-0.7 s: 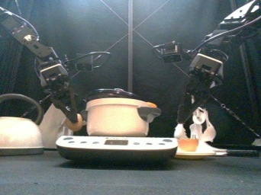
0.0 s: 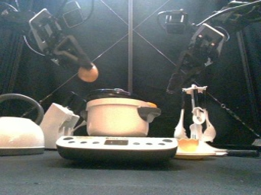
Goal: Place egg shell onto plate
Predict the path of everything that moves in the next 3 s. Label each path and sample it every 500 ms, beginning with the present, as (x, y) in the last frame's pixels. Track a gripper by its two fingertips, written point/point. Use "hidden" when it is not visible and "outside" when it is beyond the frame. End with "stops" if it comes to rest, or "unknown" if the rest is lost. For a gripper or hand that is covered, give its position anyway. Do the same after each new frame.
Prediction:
brown egg shell half: (88, 72) (126, 66) (160, 93) (176, 114) (180, 124) (181, 129) (187, 133)
robot's left gripper: (86, 64)/(82, 54) (119, 55)/(117, 45) (154, 77)/(157, 69) (168, 100)/(173, 95) (170, 109)/(176, 105) (170, 113)/(176, 109) (171, 114)/(178, 109)
robot's right gripper: (173, 82)/(172, 87) (196, 98)/(195, 102) (212, 111)/(210, 114) (224, 111)/(223, 114) (234, 116)/(234, 119) (238, 115)/(239, 118) (238, 116)/(239, 118)

